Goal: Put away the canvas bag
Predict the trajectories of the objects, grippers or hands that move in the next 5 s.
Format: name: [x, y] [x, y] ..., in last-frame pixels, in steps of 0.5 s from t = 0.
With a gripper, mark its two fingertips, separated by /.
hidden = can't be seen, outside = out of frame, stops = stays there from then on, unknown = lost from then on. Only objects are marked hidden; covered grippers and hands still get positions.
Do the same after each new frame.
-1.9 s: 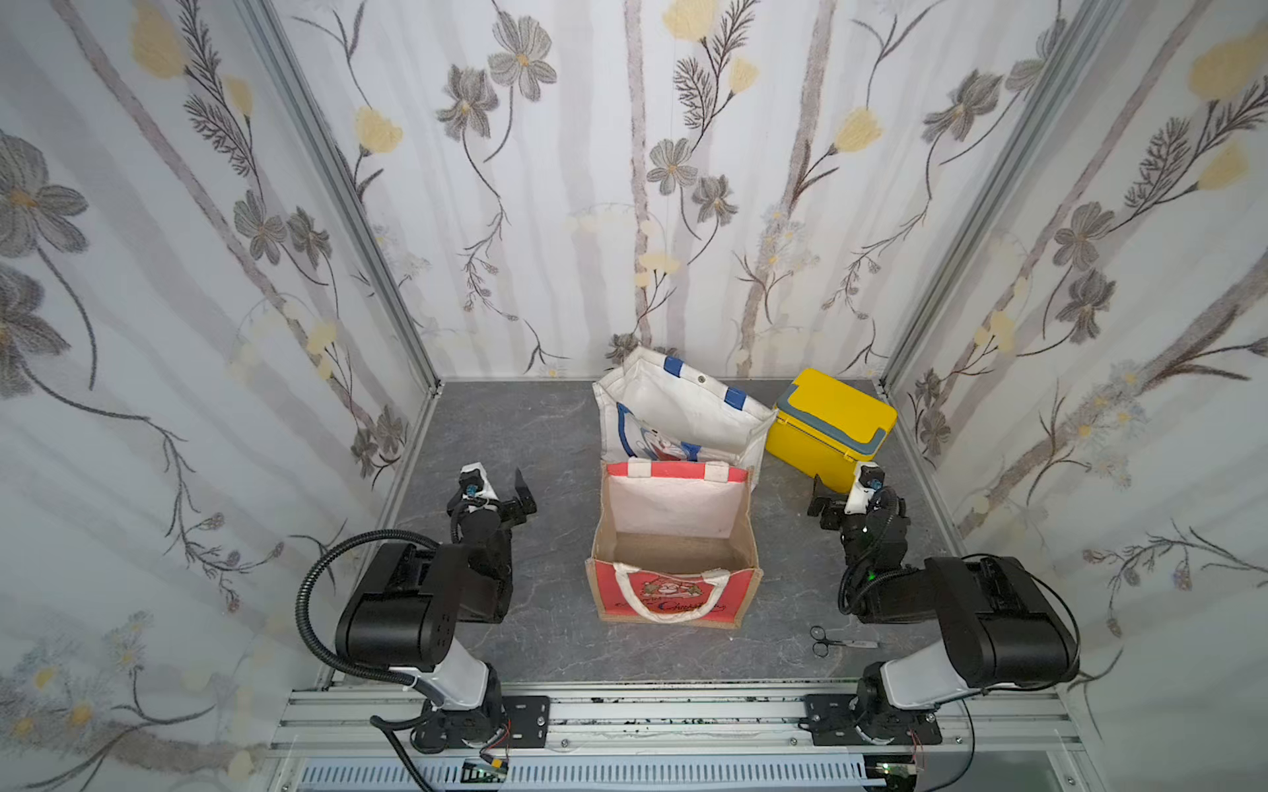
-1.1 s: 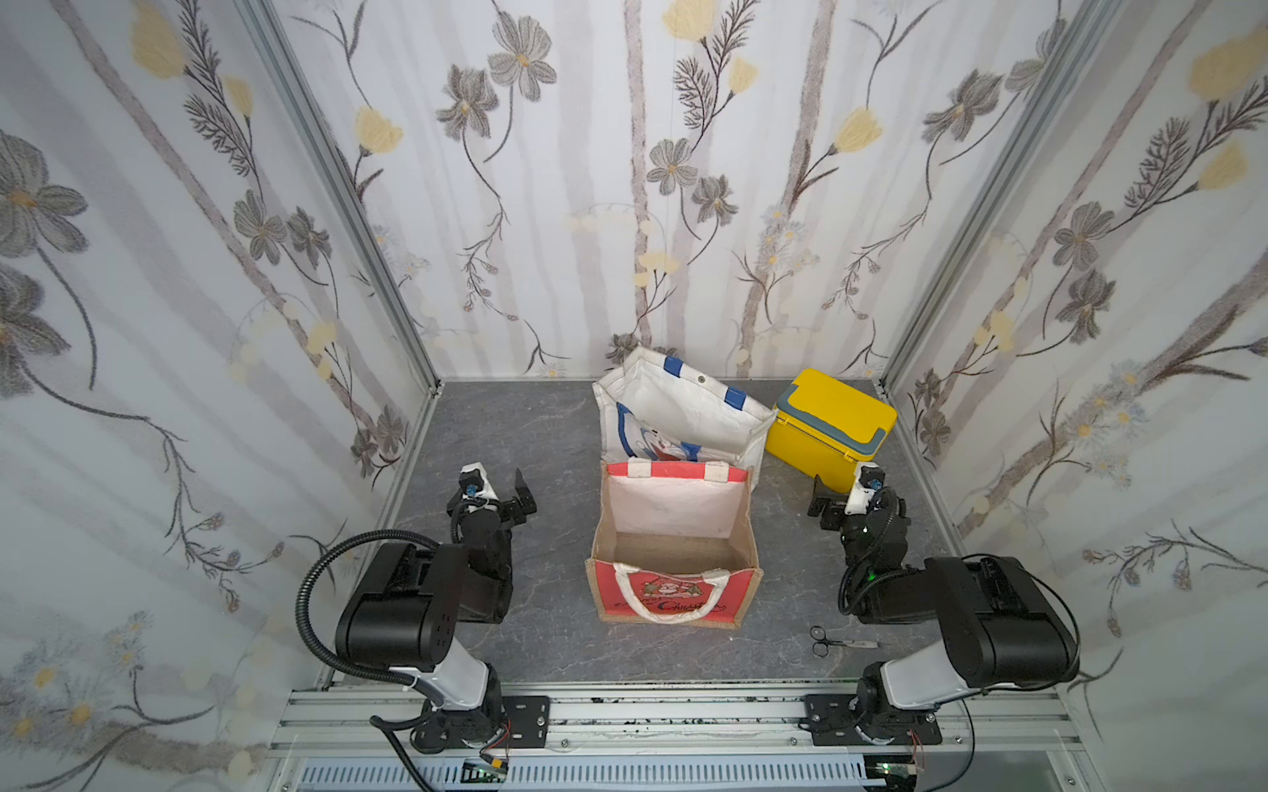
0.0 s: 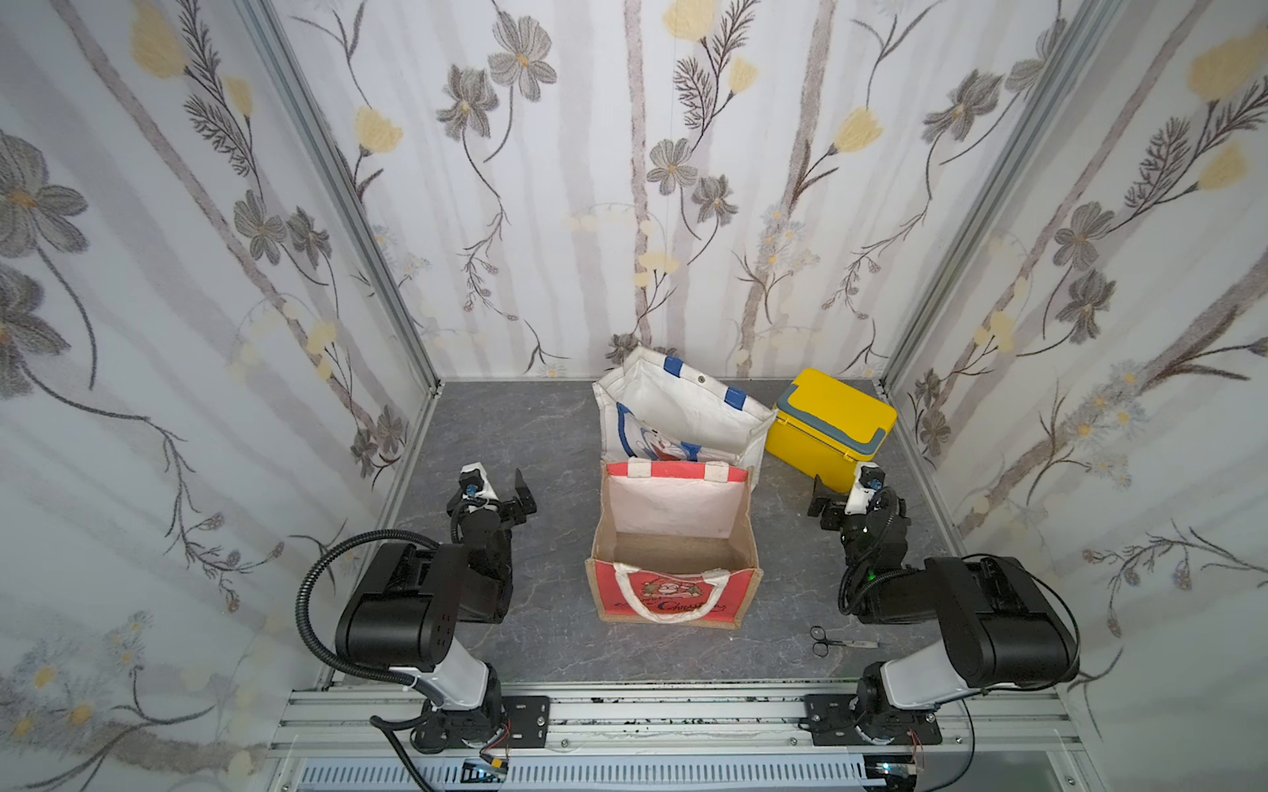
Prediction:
robot's left gripper: [465, 485]/[515, 472] [444, 470]/[494, 447] [476, 459]/[516, 439] [545, 461]/[579, 457] [580, 486]/[612, 489] [598, 491]/[621, 497] [609, 503]/[634, 518] [622, 519]/[655, 549] [616, 532]/[654, 565] [624, 536]/[651, 560] [642, 543]/[646, 547]
robot's right gripper: [818, 477]/[868, 481] [827, 466]/[879, 471] [829, 431]/[879, 436] [753, 434]/[798, 415] [668, 522]/[703, 477] [639, 582]/[659, 533] [661, 554]/[662, 552] [674, 549]/[675, 547] [673, 545]/[674, 543] [672, 549]/[675, 541] [670, 558]/[682, 525]

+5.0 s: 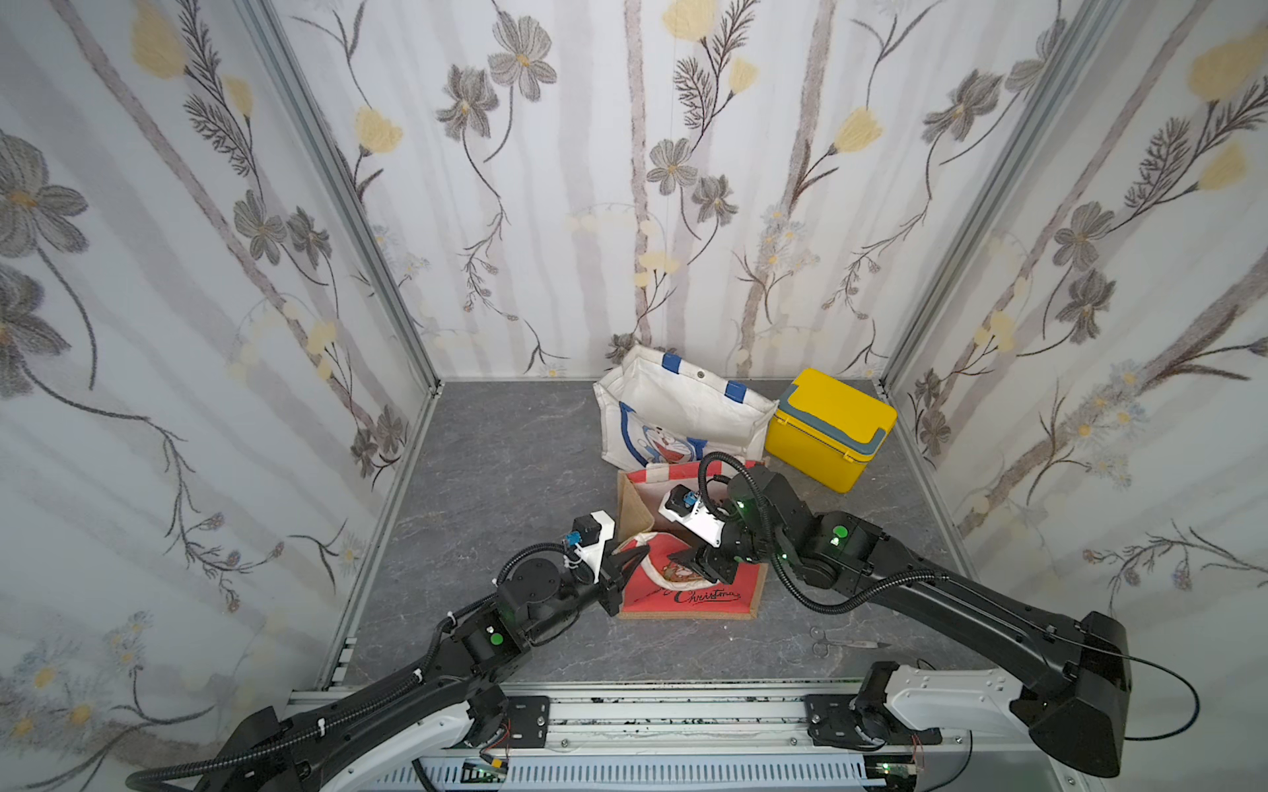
robot's left gripper: [643, 543]/[646, 547] [643, 541]/[663, 563] [641, 556]/[660, 576] [641, 548]/[662, 570] [607, 513]/[646, 544] [632, 503]/[664, 542] [648, 517]/[658, 530] [651, 517]/[658, 526] [647, 526]/[650, 530] [641, 530]/[644, 533] [627, 510]/[650, 537]
robot's right gripper: [670, 556]/[683, 523] [657, 550]/[667, 510] [651, 553]/[658, 512] [650, 545]/[656, 506] [658, 534]/[659, 523] [662, 536]/[663, 525] [666, 539]/[671, 504] [666, 525]/[674, 476] [669, 516]/[671, 490] [685, 513]/[689, 483] [699, 508]/[699, 505]

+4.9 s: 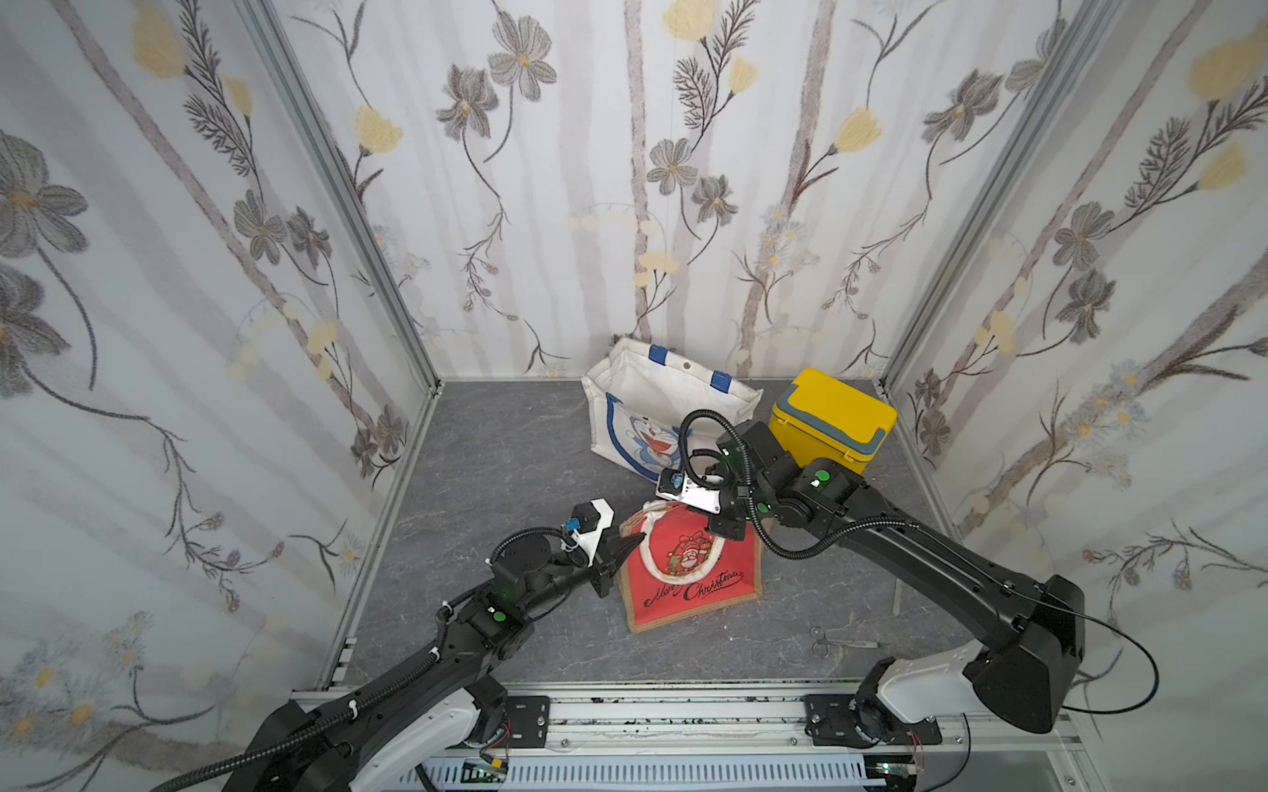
red Christmas canvas bag: [689, 558] [697, 556] [696, 554] [688, 553] [674, 555] [665, 558] [660, 562] [660, 560] [656, 566] [652, 572] [649, 576]
robot's left gripper: [636, 528]/[642, 534] [645, 492]/[677, 531] [654, 510]/[665, 524] [656, 517]/[662, 524] [633, 523]/[640, 531] [625, 521]/[642, 544] [642, 504]/[671, 550] [669, 506]/[689, 544] [676, 521]/[684, 537] stops
robot's right gripper: [692, 506]/[693, 503] [695, 513]/[696, 508] [692, 528]/[715, 479] [737, 530]/[780, 493] [716, 566]/[747, 521] [712, 549]/[725, 527] [704, 550]/[709, 540] [696, 559]/[699, 551] [713, 567]/[729, 525] [710, 525]/[718, 510] [684, 558]/[686, 554]

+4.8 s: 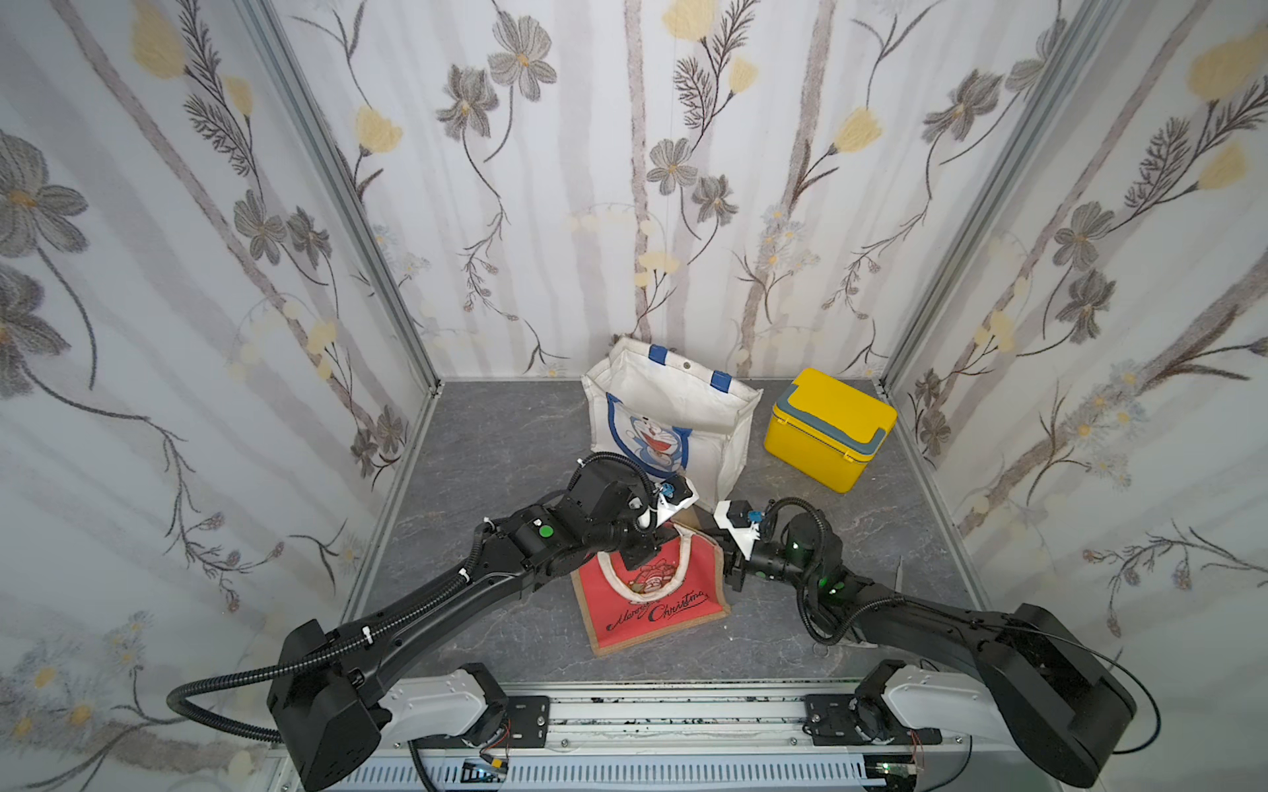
robot's left gripper: [671, 521]/[678, 537] [675, 525]/[677, 529] [666, 526]/[667, 529] [673, 531]/[674, 534] [667, 529]/[668, 532] [654, 480]/[679, 532] [687, 515]/[695, 537] [684, 525]/[686, 531] [685, 516]/[692, 533] [683, 502]/[697, 534] [688, 518]/[690, 524]
robot's right gripper: [685, 544]/[688, 537] [692, 550]/[695, 545] [721, 545]/[747, 503] [705, 551]/[724, 504] [699, 534]/[703, 522] [701, 531]/[702, 528] [701, 535]/[702, 532] [691, 548]/[696, 528] [695, 545]/[695, 542] [693, 544]/[694, 542] [685, 553]/[691, 537]

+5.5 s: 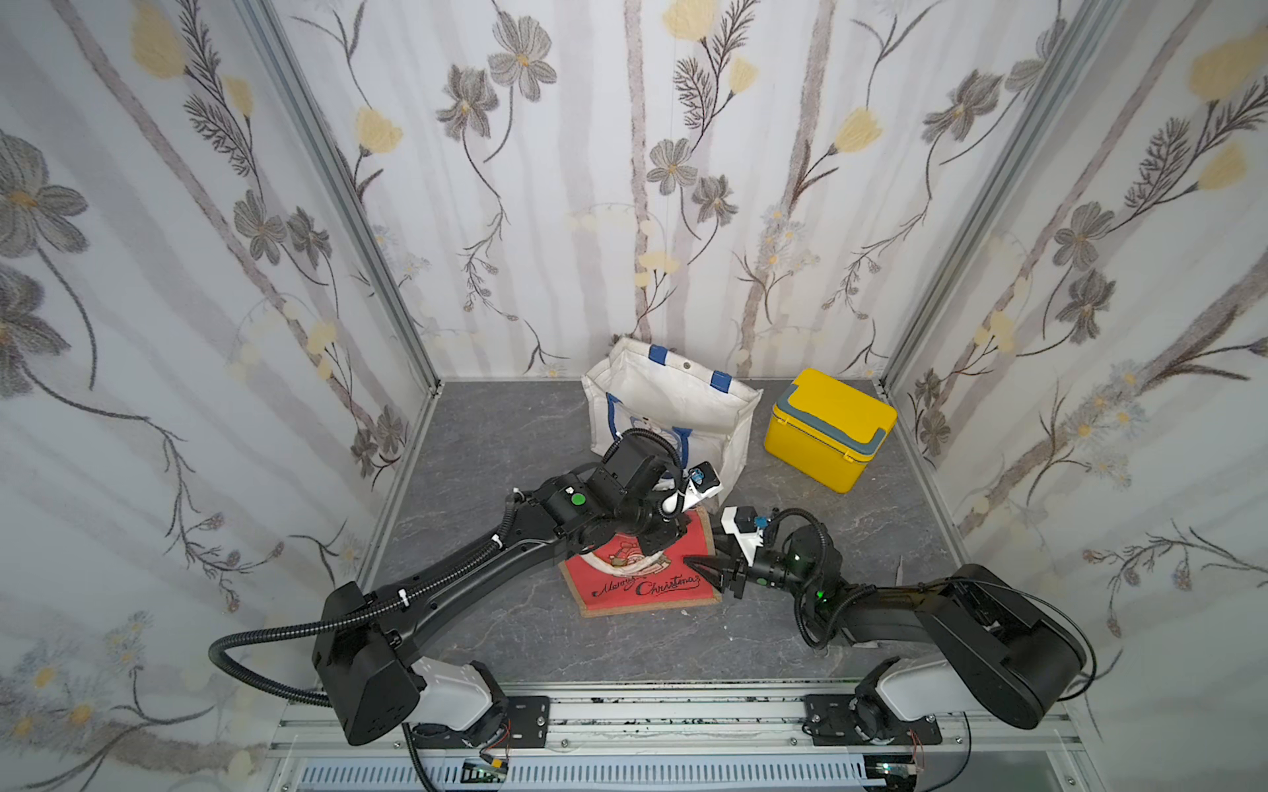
red Christmas canvas bag: [638, 556] [634, 554] [634, 556] [634, 556] [633, 553] [634, 553] [629, 544] [629, 539] [630, 533] [631, 527] [638, 521]
robot's left gripper: [686, 517]/[688, 523] [678, 514]/[680, 520] [677, 518]/[680, 524] [677, 515]/[680, 521] [676, 516]/[678, 522] [681, 518]/[683, 524] [675, 515]/[678, 521] [663, 482]/[678, 508] [597, 414]/[647, 444] [505, 464]/[560, 458] [551, 536]/[589, 528]
robot's right gripper: [684, 561]/[693, 536] [705, 571]/[730, 539] [692, 587]/[704, 565] [692, 574]/[697, 563] [705, 562]/[734, 525] [679, 558]/[701, 515] [691, 571]/[700, 551] [693, 568]/[694, 565] stops

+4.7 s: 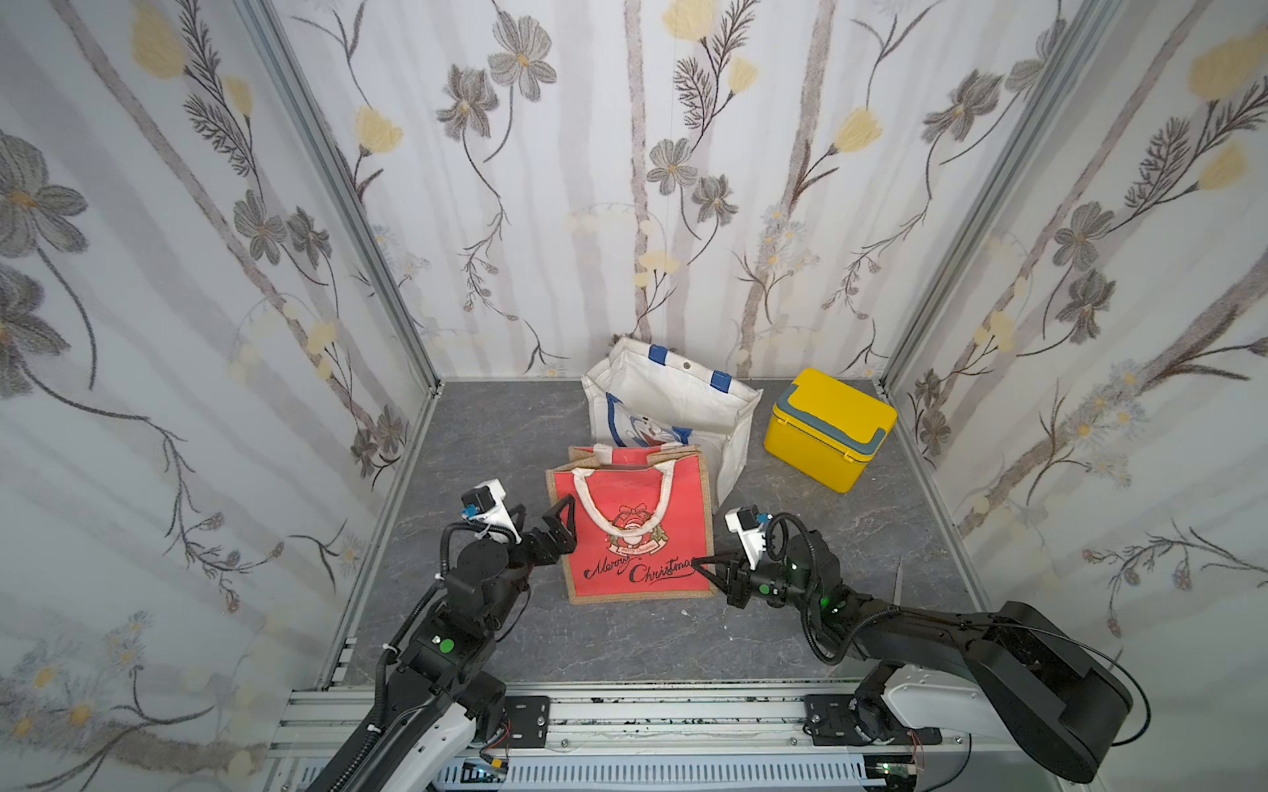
red Christmas canvas bag: [632, 525] [642, 519] [632, 530] [616, 544] [604, 540] [561, 510] [546, 509] [568, 545] [573, 550] [568, 556] [561, 562]
robot's left gripper: [525, 507]/[571, 498] [578, 543]/[593, 540] [565, 544]/[574, 539] [549, 577]/[575, 558] [560, 566]/[562, 564] [498, 506]/[500, 504] [523, 550]/[528, 543] [501, 572]/[524, 538] [517, 539]/[534, 515] [529, 572]/[539, 552] [504, 576]/[509, 562]
robot's right gripper: [693, 564]/[694, 562] [693, 559]/[695, 558] [670, 571]/[672, 569] [668, 580]/[677, 573] [643, 575]/[645, 573] [568, 505]/[570, 503] [592, 551]/[601, 545] [605, 572]/[631, 555] [611, 558]/[639, 533] [601, 556]/[610, 547] [581, 576]/[589, 568]

